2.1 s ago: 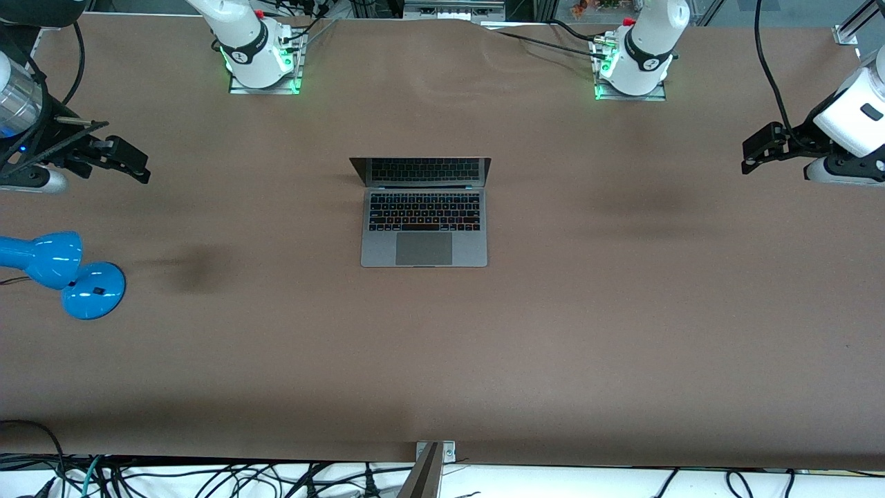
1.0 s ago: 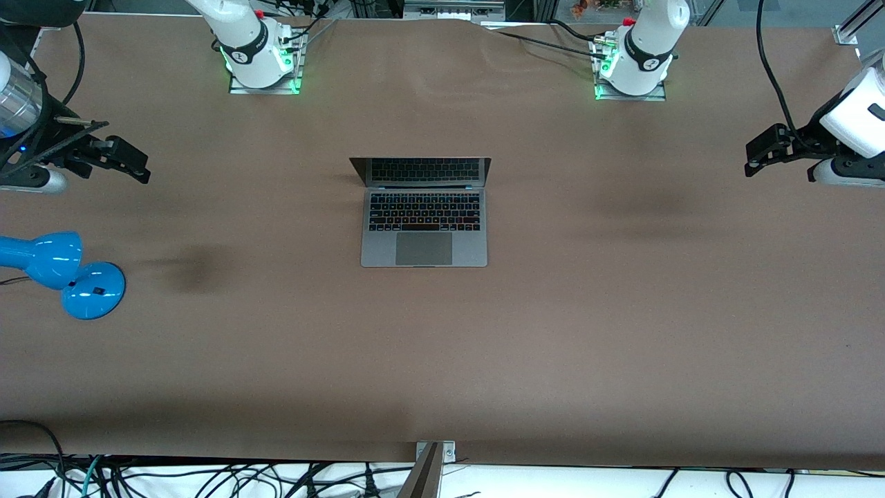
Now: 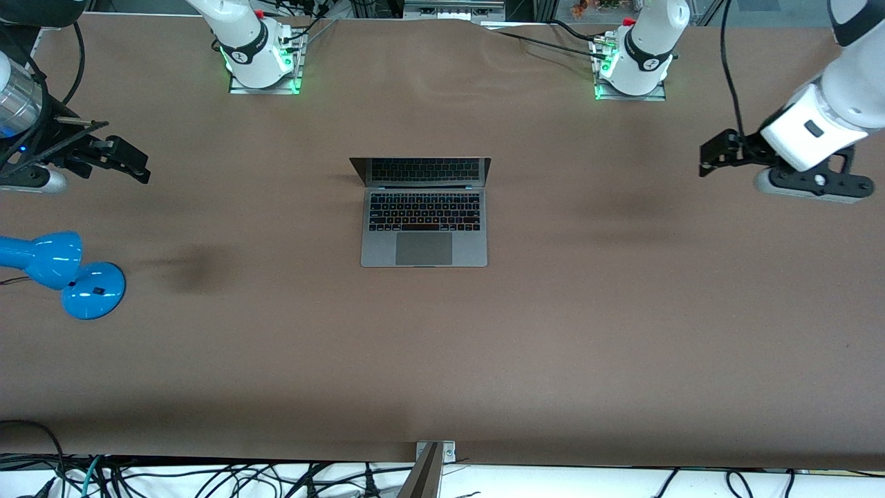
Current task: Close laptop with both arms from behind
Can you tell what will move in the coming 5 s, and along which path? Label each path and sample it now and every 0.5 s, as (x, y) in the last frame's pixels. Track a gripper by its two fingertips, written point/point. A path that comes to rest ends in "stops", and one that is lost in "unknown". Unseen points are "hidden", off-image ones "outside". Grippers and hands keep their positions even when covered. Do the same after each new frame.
robot's left gripper: (703, 171)/(757, 178) (614, 146)/(666, 153) (537, 122)/(587, 124) (470, 110)/(517, 106) (452, 103)/(484, 99) (469, 115)/(470, 115) (469, 132)/(469, 131) (472, 155)/(472, 155) (473, 180)/(474, 180) (477, 197)/(477, 197) (479, 208)/(480, 208)
robot's right gripper: (91, 174)/(145, 179) (92, 174)/(145, 179) (97, 170)/(151, 174) (179, 141)/(231, 135) (271, 133)/(311, 119) (331, 139)/(337, 136) (362, 139)/(362, 139) (370, 149)/(371, 149) (368, 167)/(368, 167) (363, 190)/(364, 190) (363, 209)/(363, 209)

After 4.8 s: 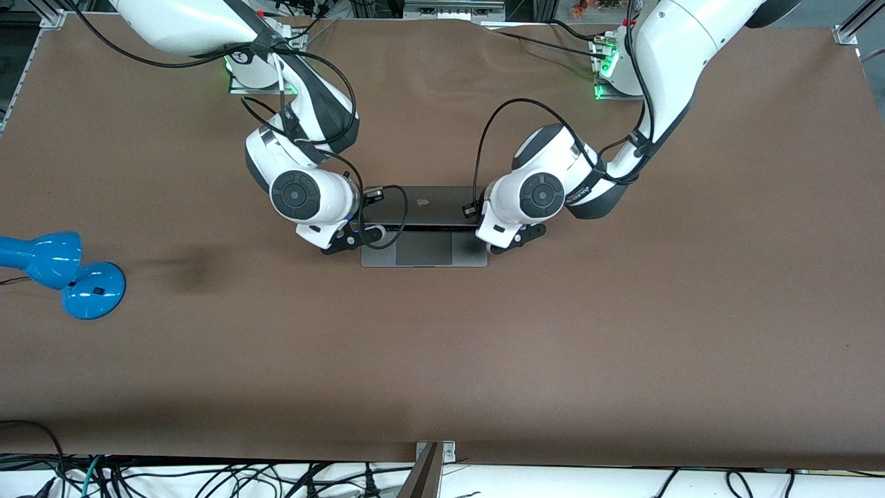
robot's left gripper: (479, 203)/(479, 203) (477, 214)/(478, 214) (478, 224)/(478, 224) (477, 230)/(477, 229) (477, 234)/(477, 234) (475, 238)/(479, 236) (492, 248)/(521, 237) (552, 229)/(595, 218) (646, 211)/(696, 208) (696, 178)/(748, 176) (725, 157)/(779, 158)
robot's right gripper: (363, 202)/(364, 202) (366, 225)/(366, 225) (368, 241)/(369, 241) (372, 250)/(372, 250) (372, 252)/(373, 252) (353, 262)/(373, 256) (286, 258)/(325, 251) (216, 251)/(259, 249) (165, 244)/(211, 246) (102, 208)/(155, 211) (64, 173)/(120, 177)

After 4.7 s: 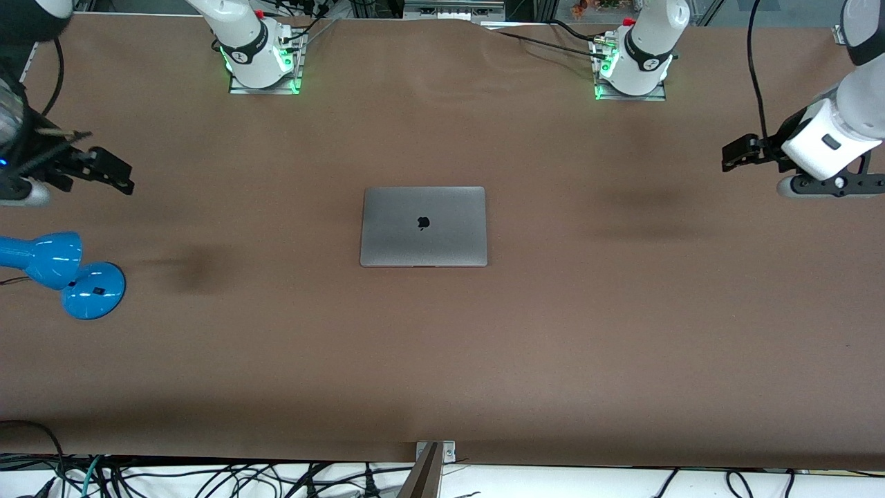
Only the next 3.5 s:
robot's left gripper: (724, 167)/(777, 166) (726, 150)/(782, 152) (732, 152)/(788, 153) (733, 158)/(789, 156) (734, 154)/(791, 151) (743, 140)/(801, 138) stops
robot's right gripper: (74, 188)/(130, 191) (61, 166)/(116, 171) (74, 167)/(126, 170) stops

